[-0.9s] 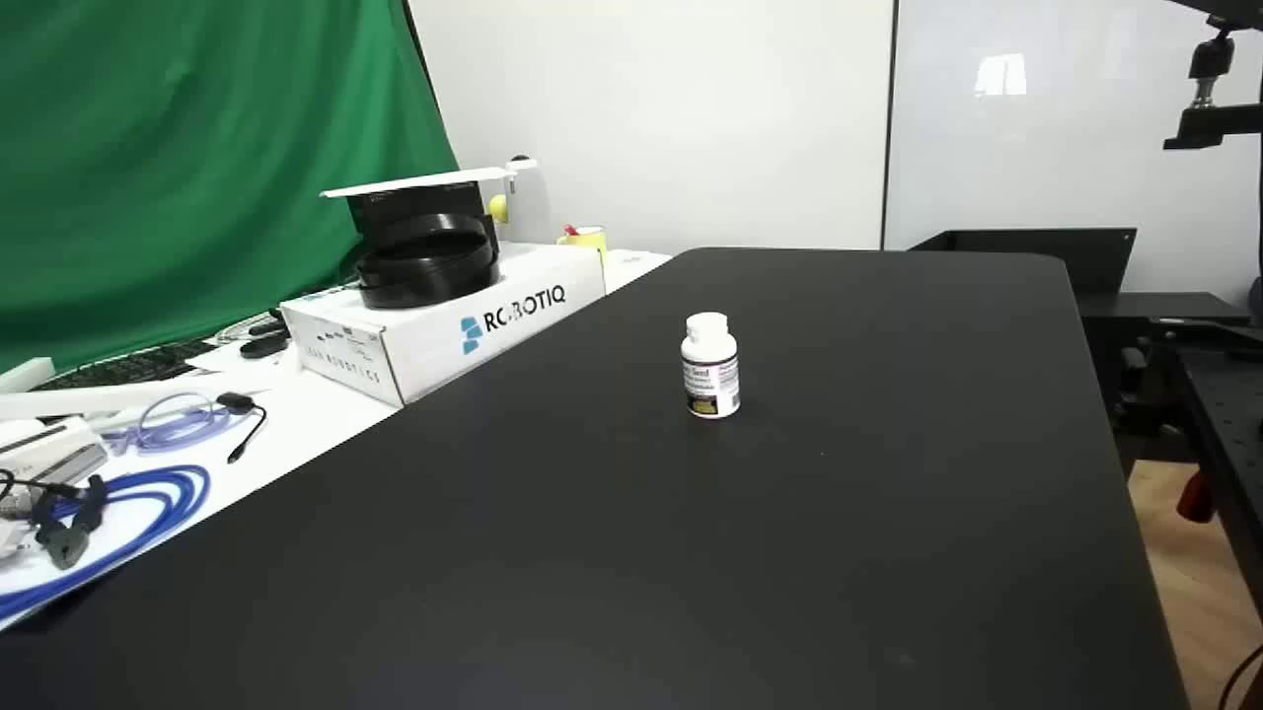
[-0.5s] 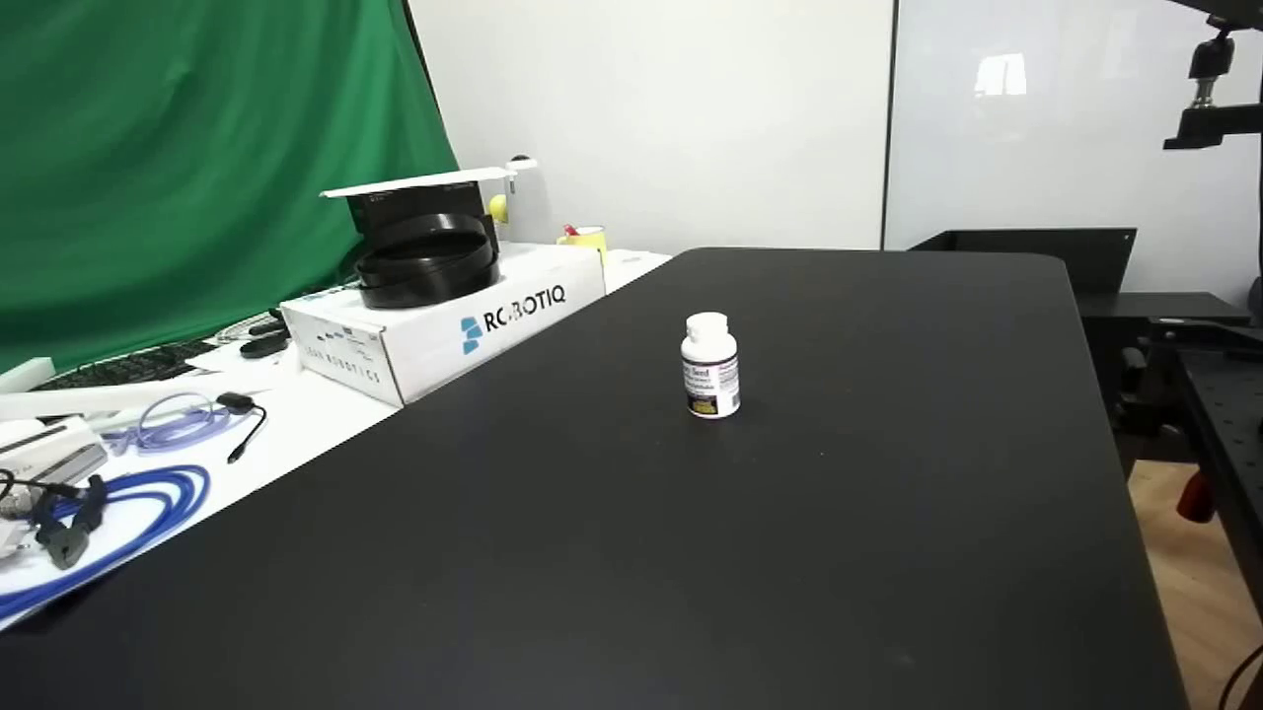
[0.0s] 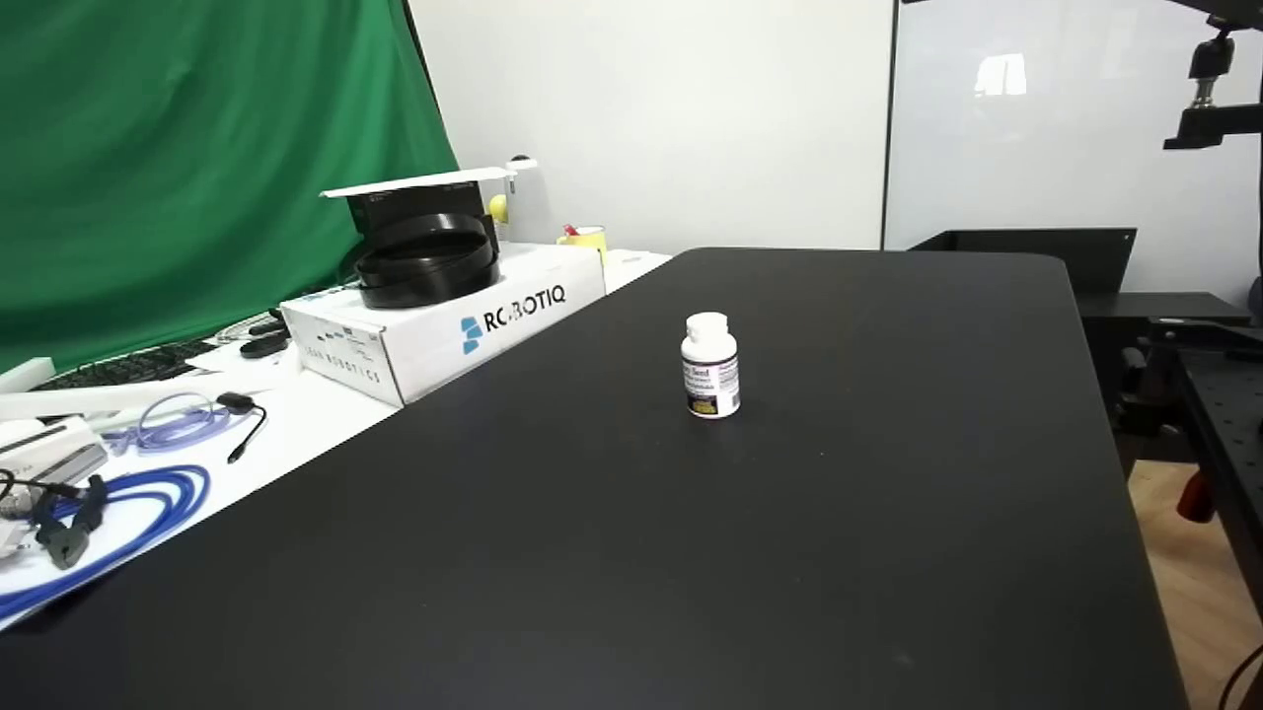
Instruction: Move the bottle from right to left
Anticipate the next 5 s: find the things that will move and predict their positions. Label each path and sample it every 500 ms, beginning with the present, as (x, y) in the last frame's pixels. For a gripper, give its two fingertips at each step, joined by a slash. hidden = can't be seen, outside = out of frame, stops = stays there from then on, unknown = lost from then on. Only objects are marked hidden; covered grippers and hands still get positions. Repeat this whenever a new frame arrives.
white pill bottle: (710, 367) (710, 367) (710, 367) (710, 367) (710, 367) (710, 367) (709, 368) (708, 369) (707, 371) (707, 346) (690, 318)
gripper: outside (791, 59)/(777, 40) (691, 137)/(670, 146) (685, 184)/(656, 201) (692, 201)/(664, 220) (703, 229)/(677, 255) (727, 284)/(702, 317) (718, 303)/(697, 332) (693, 326)/(680, 342) (704, 322)/(691, 336) (675, 268)/(663, 281)

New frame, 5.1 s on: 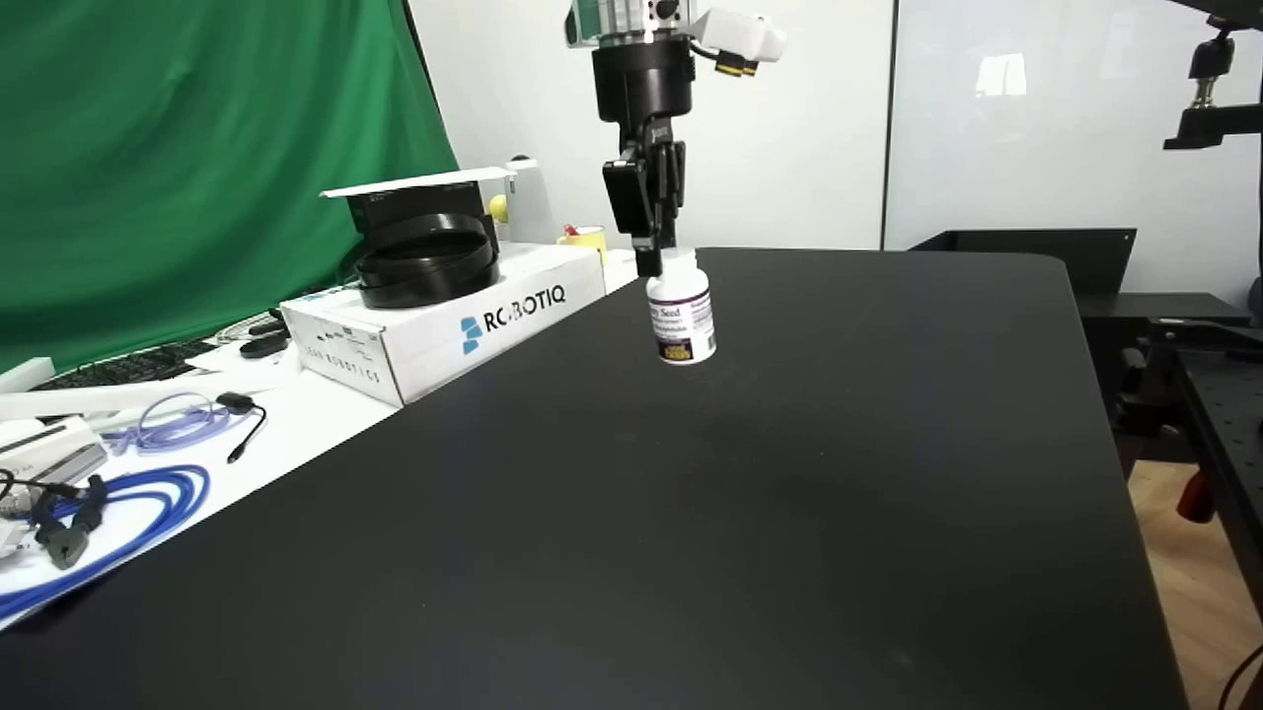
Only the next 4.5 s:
white pill bottle: (679, 310) (611, 337) (517, 391) (378, 483) (262, 589) (175, 682) (93, 699) (83, 706) stops
gripper: (662, 261)/(650, 274) (590, 280)/(582, 298) (482, 322)/(482, 351) (321, 414)/(316, 456) (169, 523)/(147, 589) (89, 619)/(58, 699) outside outside outside outside

